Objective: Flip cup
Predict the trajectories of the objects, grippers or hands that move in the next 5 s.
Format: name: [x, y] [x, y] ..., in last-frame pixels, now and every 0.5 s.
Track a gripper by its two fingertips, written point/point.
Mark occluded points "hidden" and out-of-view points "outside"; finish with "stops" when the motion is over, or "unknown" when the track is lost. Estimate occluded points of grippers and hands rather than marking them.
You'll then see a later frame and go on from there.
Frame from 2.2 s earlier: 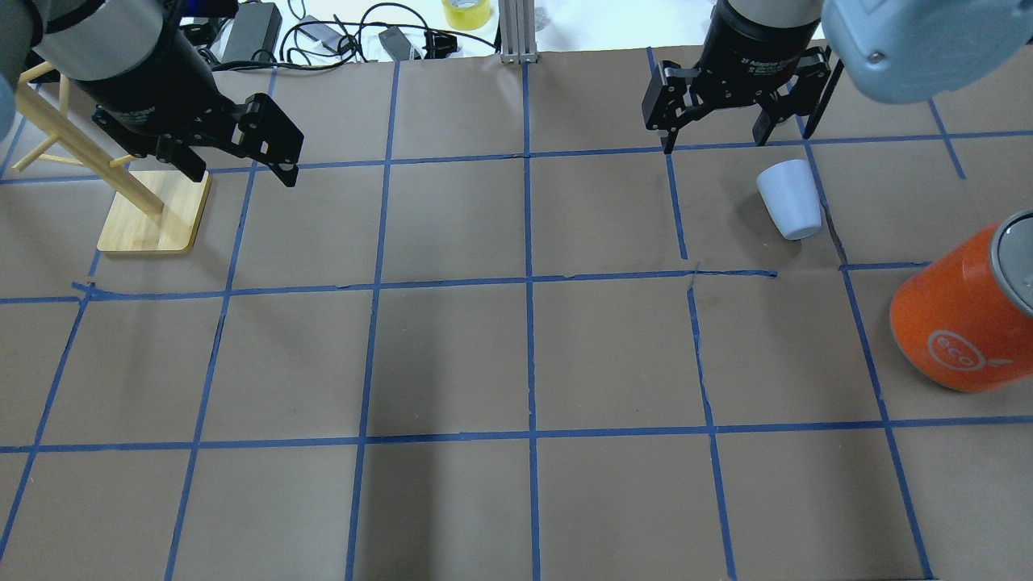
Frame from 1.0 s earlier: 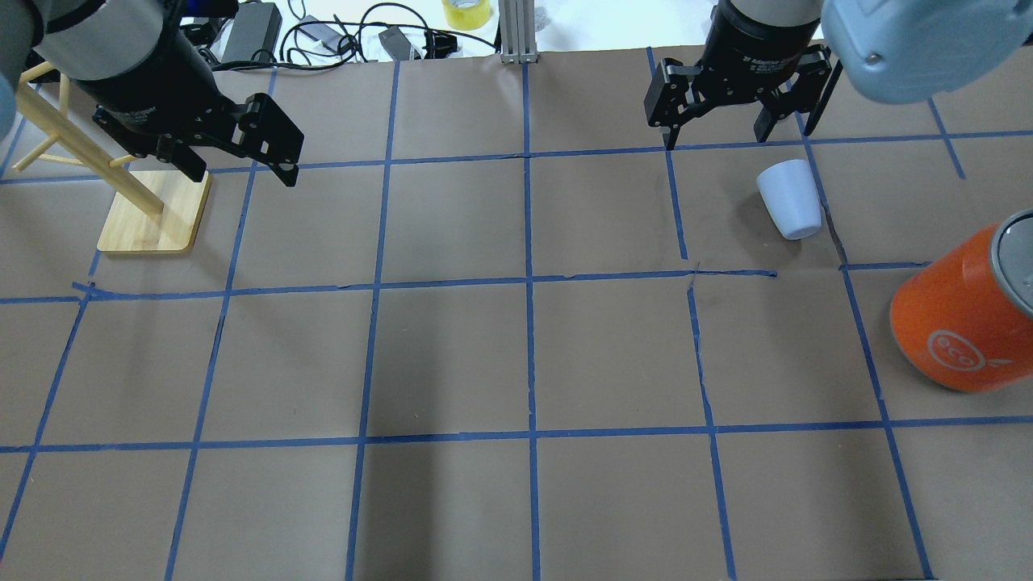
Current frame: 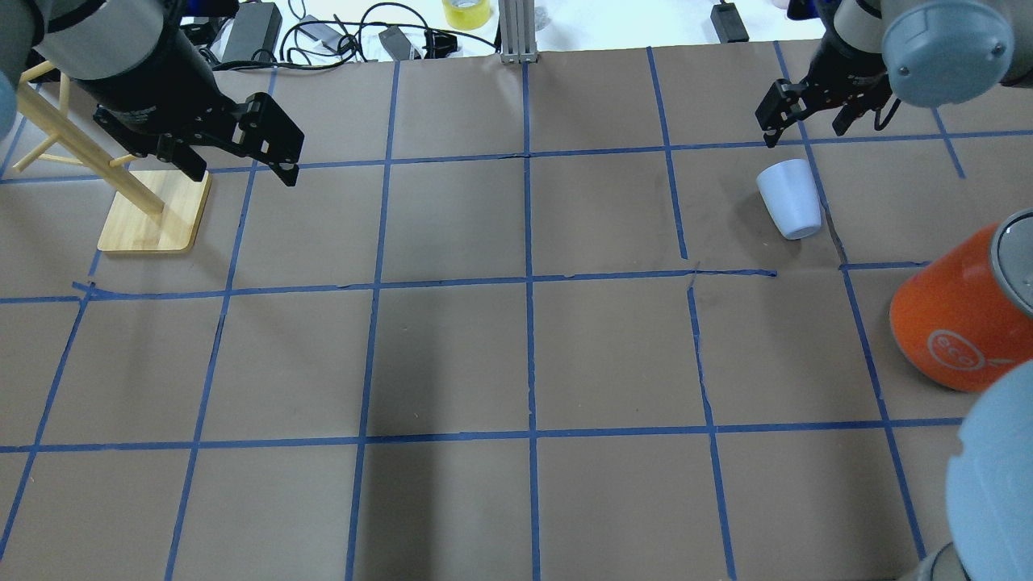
pale blue cup: [791, 199] [791, 199] [793, 200] [784, 193] [728, 188] [631, 194] [546, 222] [505, 245] [501, 252] stops
robot's right gripper: [775, 146]/[836, 134] [770, 177]/[823, 164] [765, 197]/[814, 184] [767, 196]/[810, 185] [710, 179]/[750, 162] [584, 203]/[617, 175] [503, 248]/[525, 209] [496, 267]/[499, 222] [495, 275]/[490, 230] [493, 275]/[487, 230] [492, 269]/[486, 216]

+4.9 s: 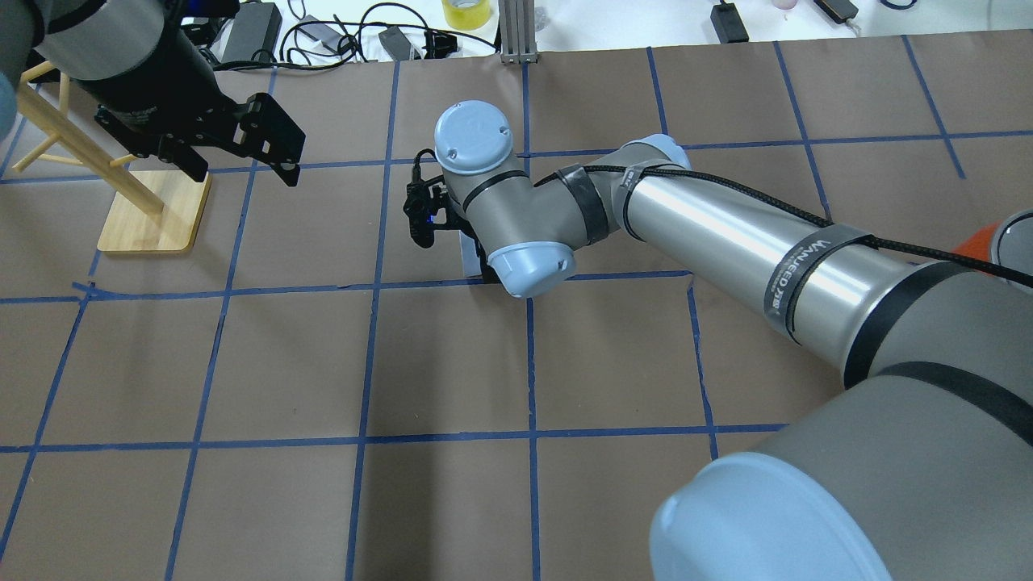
robot's left gripper: [210, 176]/[294, 178] [208, 175]/[292, 178] [236, 176]/[316, 174] [296, 211]/[359, 196] [335, 223]/[386, 206] [390, 231]/[433, 205] [440, 254]/[478, 220] [469, 262]/[508, 228] [472, 245]/[508, 214] [487, 228]/[504, 213] [492, 210]/[496, 207]
robot's right gripper: [492, 272]/[486, 221] [510, 232]/[505, 171] [552, 216]/[552, 143] [591, 186]/[624, 115] [633, 135]/[707, 92] [641, 138]/[729, 124] [680, 136]/[771, 131] [694, 124]/[784, 122] [691, 125]/[780, 123] [686, 119]/[774, 118] [683, 114]/[770, 114]

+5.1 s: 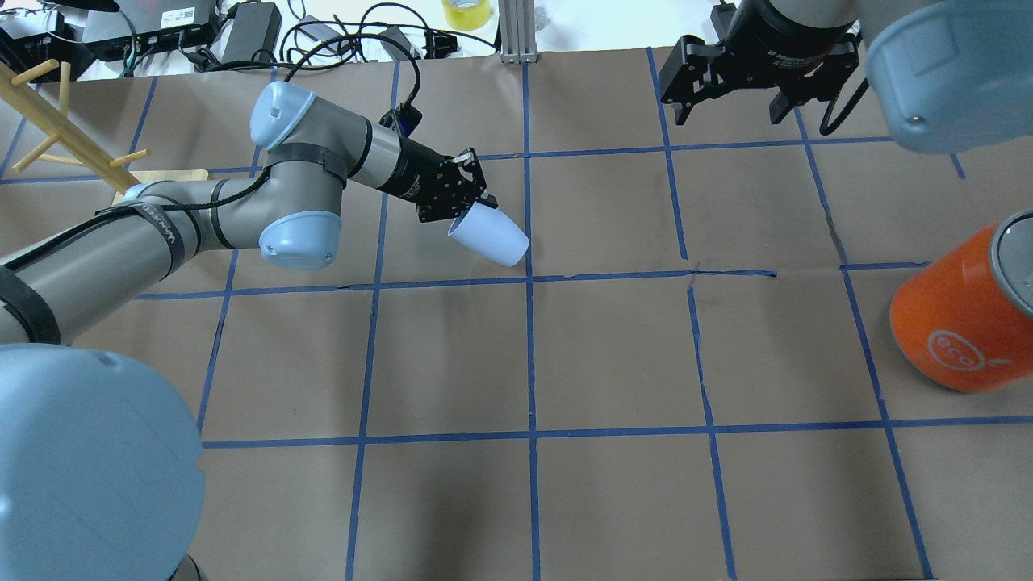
pale blue cup: [489, 234] [426, 210] [339, 179] [317, 174] [309, 176] [302, 177] [302, 183] stops
robot's left gripper: [491, 205]/[495, 201] [457, 170]/[461, 167] [363, 154]/[367, 153] [306, 151]/[310, 152] [315, 152]/[319, 152] [318, 157]/[322, 158] [321, 166]/[325, 166] [315, 165]/[332, 168] [282, 150]/[337, 158] [266, 165]/[331, 165] [235, 181]/[318, 174]
robot's right gripper: [682, 114]/[769, 114] [688, 136]/[776, 135] [690, 143]/[778, 142] [689, 146]/[777, 145] stops

